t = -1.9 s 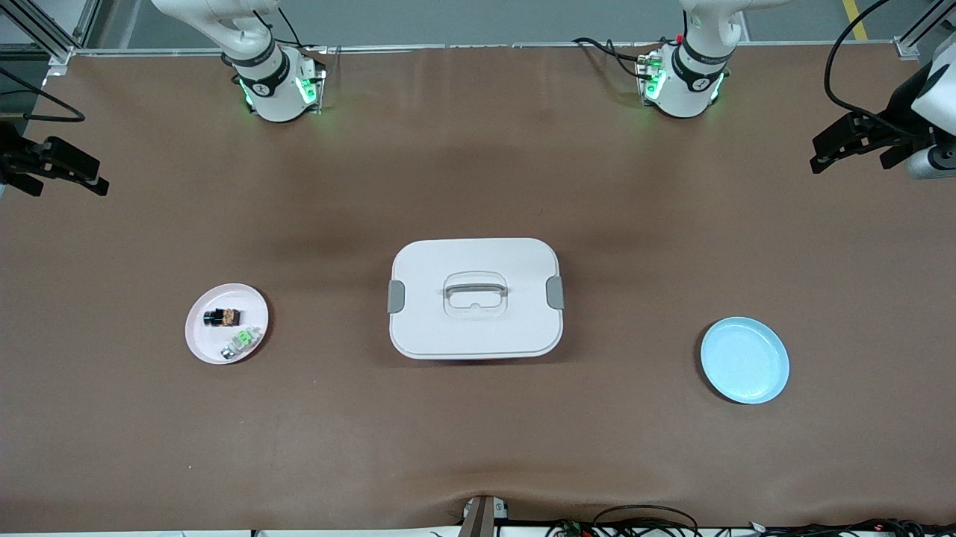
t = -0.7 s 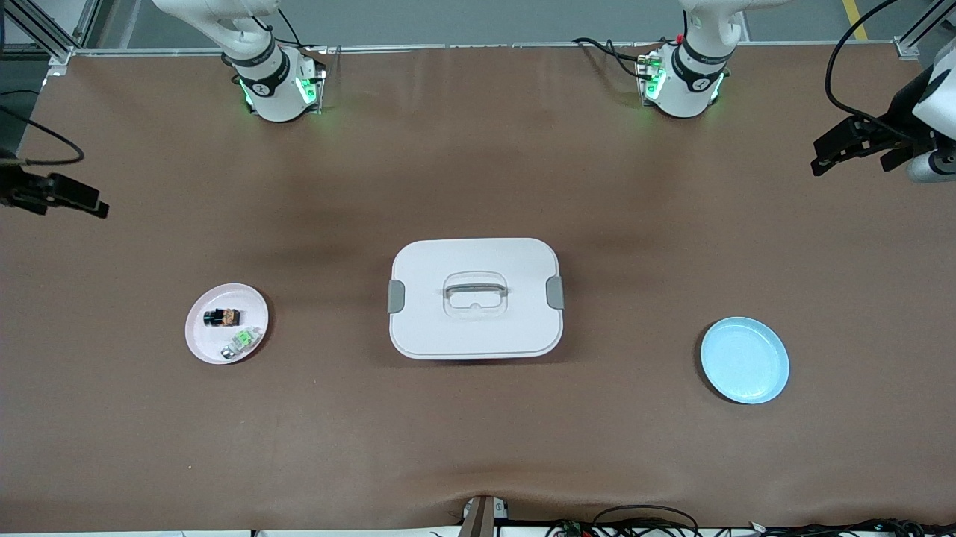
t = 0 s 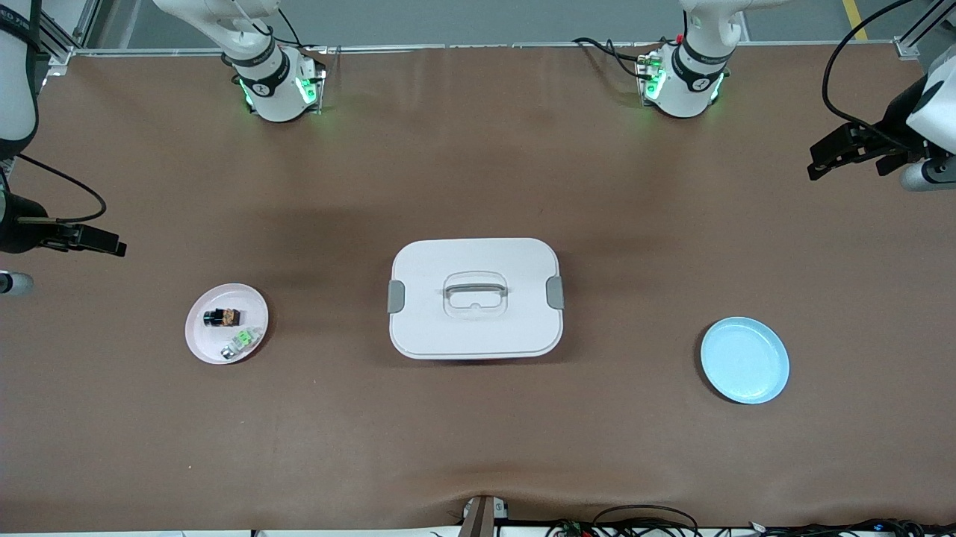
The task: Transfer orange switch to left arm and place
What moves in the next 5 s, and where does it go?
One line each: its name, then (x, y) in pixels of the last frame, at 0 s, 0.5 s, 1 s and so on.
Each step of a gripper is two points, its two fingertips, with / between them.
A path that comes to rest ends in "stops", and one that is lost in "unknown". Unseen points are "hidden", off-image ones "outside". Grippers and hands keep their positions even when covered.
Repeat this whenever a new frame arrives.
robot's right gripper: (70, 246)/(122, 251) (88, 272)/(138, 276) (118, 286)/(164, 289) (145, 294)/(188, 296) (161, 297)/(203, 298) (176, 310)/(217, 309) (194, 316)/(232, 315) (196, 317)/(234, 315) (198, 317)/(235, 315) stops

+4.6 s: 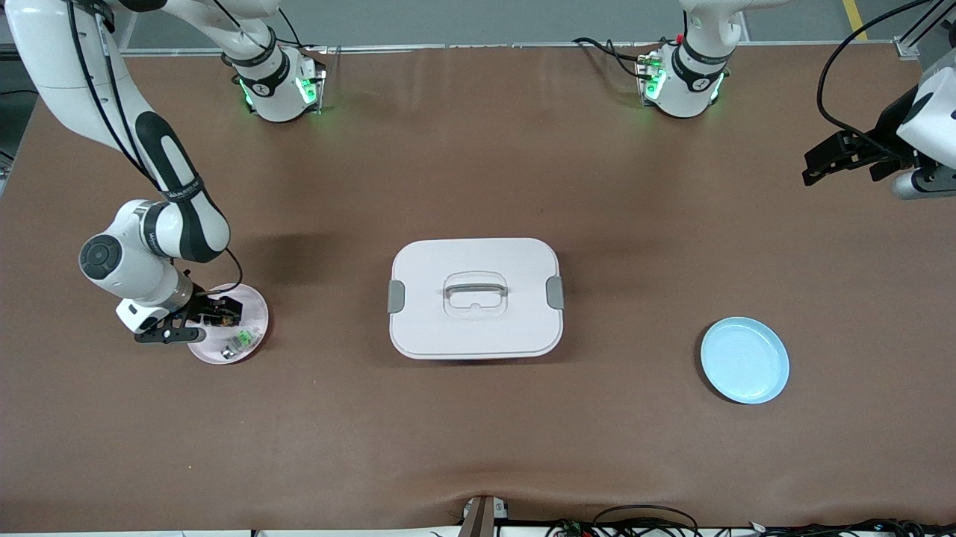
orange and black switch: (221, 318) (224, 314) (226, 310) (235, 301) (263, 288) (312, 276) (370, 264) (414, 251) (447, 242) (494, 249) (535, 249)
robot's left gripper: (808, 180)/(869, 176) (807, 180)/(869, 176) (808, 180)/(869, 176) (809, 180)/(871, 176) (803, 180)/(865, 177) (768, 179)/(830, 182) (720, 184)/(775, 194) (689, 175)/(740, 192) (647, 193)/(691, 214) (620, 192)/(662, 206) (588, 206)/(629, 218)
robot's right gripper: (198, 319)/(236, 317) (204, 319)/(233, 318) (214, 309)/(240, 310) (221, 294)/(246, 301) (250, 271)/(271, 290) (309, 258)/(325, 286) (366, 247)/(377, 283) (413, 230)/(419, 271) (451, 214)/(454, 258) (507, 223)/(502, 267) (546, 230)/(539, 275)

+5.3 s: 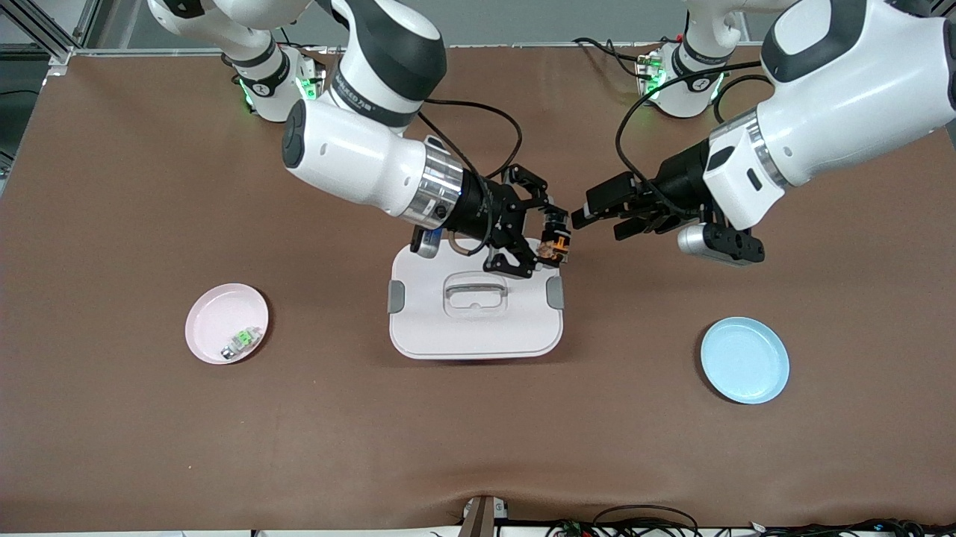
orange and black switch: (553, 242) (560, 238) (567, 234) (575, 230) (579, 231) (588, 235) (604, 247) (637, 263) (677, 279) (717, 296) (743, 318)
robot's left gripper: (576, 220)/(615, 231) (564, 226)/(600, 237) (561, 226)/(591, 235) (562, 215)/(587, 222) (566, 215)/(584, 221) (571, 217)/(589, 223) (588, 229)/(607, 234) (639, 244)/(657, 248) (690, 266)/(710, 272) (715, 282)/(734, 291) (743, 303)/(761, 315)
robot's right gripper: (564, 219)/(556, 264) (583, 206)/(575, 251) (587, 204)/(579, 248) (587, 204)/(580, 249) (589, 204)/(581, 249) (590, 193)/(581, 252) (577, 201)/(575, 256) (519, 210)/(541, 254) (403, 238)/(445, 261) (299, 268)/(351, 272) (164, 279)/(221, 271)

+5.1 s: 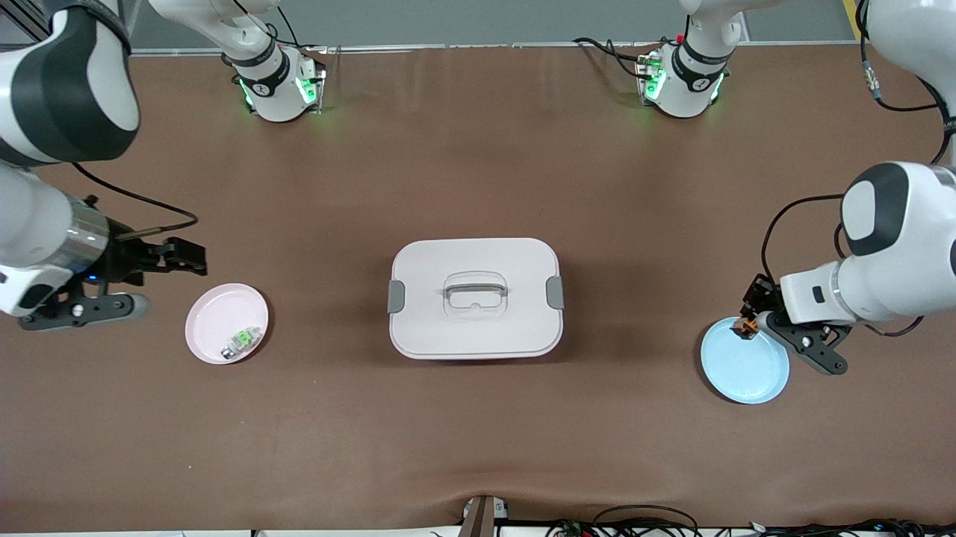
orange and black switch: (747, 324) (756, 351) (753, 359) stops
robot's left gripper: (745, 310)/(762, 322) (756, 341)/(769, 356) (757, 350)/(766, 366) (754, 348)/(760, 365) (759, 348)/(763, 364) (752, 352)/(756, 368) (749, 351)/(754, 368) (749, 341)/(761, 381) (767, 344)/(790, 385) (758, 343)/(795, 379) (777, 324)/(825, 347)
robot's right gripper: (144, 279)/(202, 269) (98, 273)/(159, 263) (68, 274)/(130, 265) (64, 255)/(124, 247) (70, 248)/(129, 244) (67, 248)/(127, 244) (42, 244)/(106, 241) (20, 238)/(87, 235) (16, 229)/(83, 227) (18, 219)/(85, 216) (24, 215)/(89, 214)

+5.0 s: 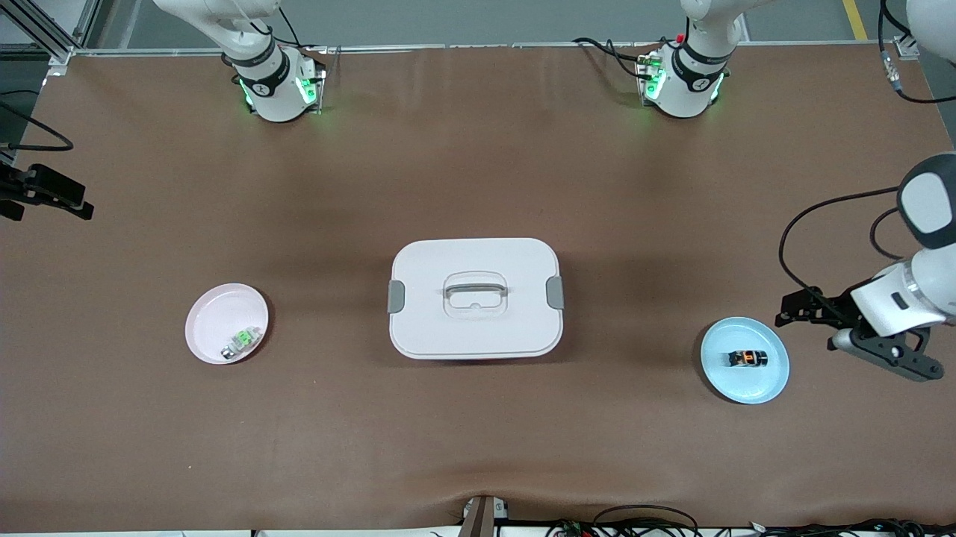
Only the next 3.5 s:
robot's left gripper: (779, 322)/(827, 343) (801, 292)/(855, 298) (822, 264)/(883, 263) (836, 241)/(904, 240) (821, 189)/(888, 188) (806, 160)/(870, 160) (805, 152)/(870, 153) (811, 165)/(876, 165)

